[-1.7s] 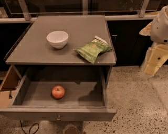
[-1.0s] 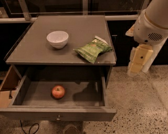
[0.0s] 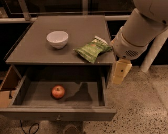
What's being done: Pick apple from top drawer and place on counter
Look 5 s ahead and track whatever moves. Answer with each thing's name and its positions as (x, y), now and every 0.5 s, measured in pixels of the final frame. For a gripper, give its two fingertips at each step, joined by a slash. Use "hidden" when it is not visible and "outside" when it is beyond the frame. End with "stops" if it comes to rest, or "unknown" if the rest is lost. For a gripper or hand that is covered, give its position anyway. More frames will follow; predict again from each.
robot gripper: (115, 86)/(110, 44) (110, 90)/(104, 48) (99, 96)/(95, 52) (87, 100)/(86, 56) (82, 99)/(82, 58) (79, 100)/(79, 60) (72, 99)/(73, 61) (65, 98)/(67, 63) (60, 100)/(63, 66) (60, 101)/(63, 69) (58, 102)/(63, 71)

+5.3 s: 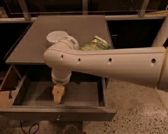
robot gripper: (57, 103)/(63, 74) (56, 103)/(62, 75) (55, 104)/(61, 77) (56, 103)/(63, 78) (54, 103)/(61, 79) (52, 104)/(61, 81) (50, 105)/(61, 82) (51, 103)/(60, 84) (52, 100)/(60, 87) (53, 99)/(60, 87) (53, 99)/(60, 87)

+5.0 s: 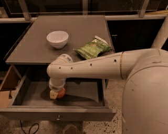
red apple: (59, 92) (59, 91) (59, 88) (56, 87) (50, 84) (47, 83) (47, 83) (45, 79) (42, 75) (42, 73) (39, 65)
robot gripper: (53, 99)/(60, 87) (53, 98)/(61, 86) (51, 97)/(60, 83) (49, 95)/(58, 81) (43, 92)/(52, 78) (39, 92)/(49, 77) (39, 92)/(49, 77) (37, 88)/(47, 74) (34, 84)/(44, 70) (35, 82)/(44, 68) (32, 75)/(41, 60)

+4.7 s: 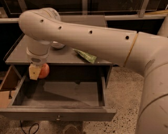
red apple: (41, 70) (38, 63) (33, 54) (30, 48) (28, 48) (26, 46) (25, 46) (25, 48) (25, 49) stops
robot gripper: (34, 79)/(43, 65) (31, 72)/(39, 58) (27, 64)/(35, 50) (24, 57)/(31, 44) (22, 57)/(30, 44) (20, 54)/(28, 42) (20, 54)/(27, 42) (20, 55)/(27, 44) (20, 57)/(27, 45) stops

